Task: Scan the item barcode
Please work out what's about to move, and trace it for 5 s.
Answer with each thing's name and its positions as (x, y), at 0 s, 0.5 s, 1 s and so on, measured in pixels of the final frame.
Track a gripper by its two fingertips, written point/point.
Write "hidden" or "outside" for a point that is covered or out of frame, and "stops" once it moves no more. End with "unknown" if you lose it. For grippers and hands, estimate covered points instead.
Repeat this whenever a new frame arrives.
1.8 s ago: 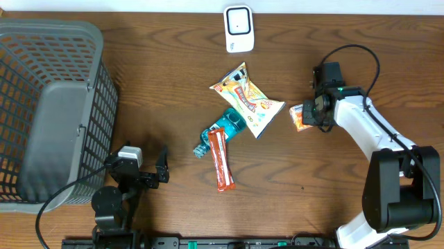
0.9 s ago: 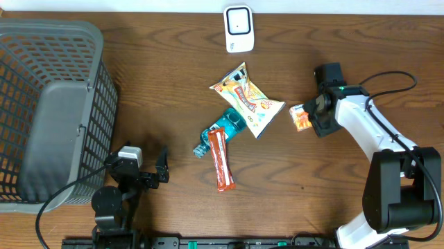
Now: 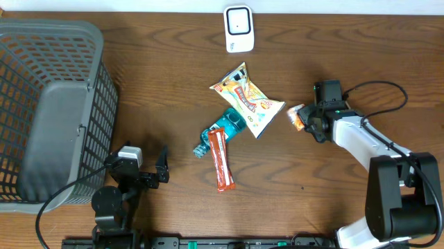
small orange packet: (298, 117) (277, 136) (273, 176) (275, 178) (267, 135) (257, 91) (242, 48) (235, 24) (230, 12) hidden (430, 99)
robot's right gripper: (307, 119)/(307, 119) (284, 139)/(284, 139) (279, 179)/(279, 179) (281, 179)/(281, 179) (276, 140)/(276, 140) (262, 81)/(262, 81) (254, 43)/(254, 43) (238, 2)/(238, 2) (243, 6)/(243, 6) outside (443, 67)/(443, 67)

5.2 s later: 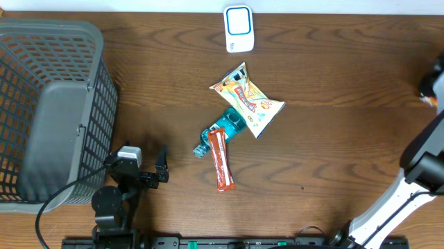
small orange packet: (430, 99) (438, 111) stops
yellow and white snack bag: (248, 100) (248, 100) (248, 100) (248, 100) (248, 100) (248, 101) (250, 108) (251, 97) (254, 103) (263, 101) (286, 89)
teal mouthwash bottle: (221, 131) (221, 131) (221, 131) (221, 131) (220, 136) (219, 138) (217, 140) stops
red wrapped snack bar: (221, 160) (221, 160) (221, 160) (221, 160) (220, 165) (220, 169) stops
robot's right gripper: outside (432, 57)/outside (301, 48)/(320, 53) (221, 95)/(248, 75) (231, 107)/(253, 92) (243, 102)/(244, 102) (240, 116)/(240, 116) (246, 97)/(246, 97) (249, 102)/(249, 102) (257, 93)/(257, 93) (283, 78)/(283, 78)

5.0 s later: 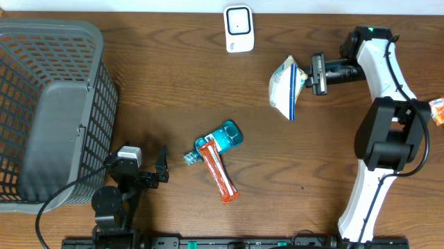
yellow and white snack bag: (287, 88) (306, 89) (311, 89) (316, 83) (332, 72) (299, 51) (257, 27) (239, 18) (235, 18) (220, 14) (226, 23)
robot's right gripper: (284, 78)/(284, 78) (302, 82)/(302, 82) (307, 82)/(307, 82) (311, 80)/(311, 80) (328, 72)/(328, 72) (297, 30)/(297, 30) outside (255, 6)/(255, 6) outside outside (223, 2)/(223, 2)

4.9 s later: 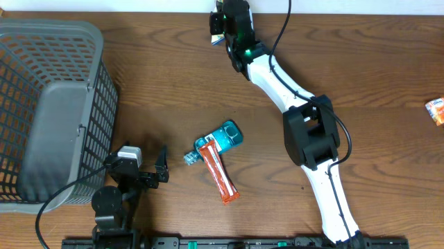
yellow and white snack bag: (223, 22) (235, 27) (302, 35) (396, 49) (408, 68) (420, 87) (427, 99) stops
robot's right gripper: (221, 2)/(221, 2) (225, 7)/(225, 7) (301, 12)/(301, 12) (413, 51)/(413, 51) (428, 88)/(438, 96) outside (356, 6)/(380, 25) (282, 74)/(314, 74) (258, 138)/(292, 118) (211, 178)/(237, 161) (205, 192)/(225, 172)

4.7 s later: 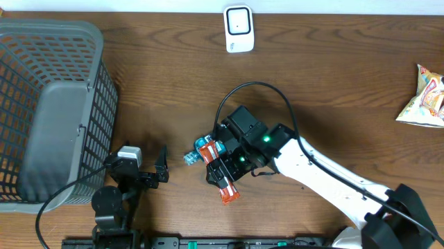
red wrapped snack bar: (219, 172) (219, 172) (219, 172) (219, 172) (220, 172) (232, 159) (232, 151) (232, 151) (232, 151) (235, 150) (238, 151)
robot's right gripper: (208, 181)/(234, 165) (206, 191)/(224, 171) (203, 189)/(227, 169) (207, 167)/(233, 157) (215, 173)/(231, 168) (229, 157)/(235, 154) (224, 152)/(234, 141) (221, 158)/(245, 134) (224, 155)/(253, 136) (228, 160)/(252, 149) (229, 159)/(246, 151)

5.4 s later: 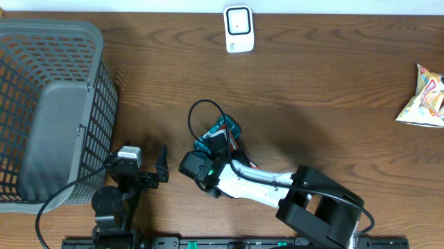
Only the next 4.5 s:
robot's right gripper: (238, 156)/(238, 156) (239, 151)/(239, 151) (232, 151)/(232, 151) (240, 146)/(241, 145) (229, 162)/(247, 136) (238, 150)/(268, 126) (249, 134)/(266, 115) (245, 146)/(255, 132) (234, 154)/(239, 140) (241, 156)/(243, 147)

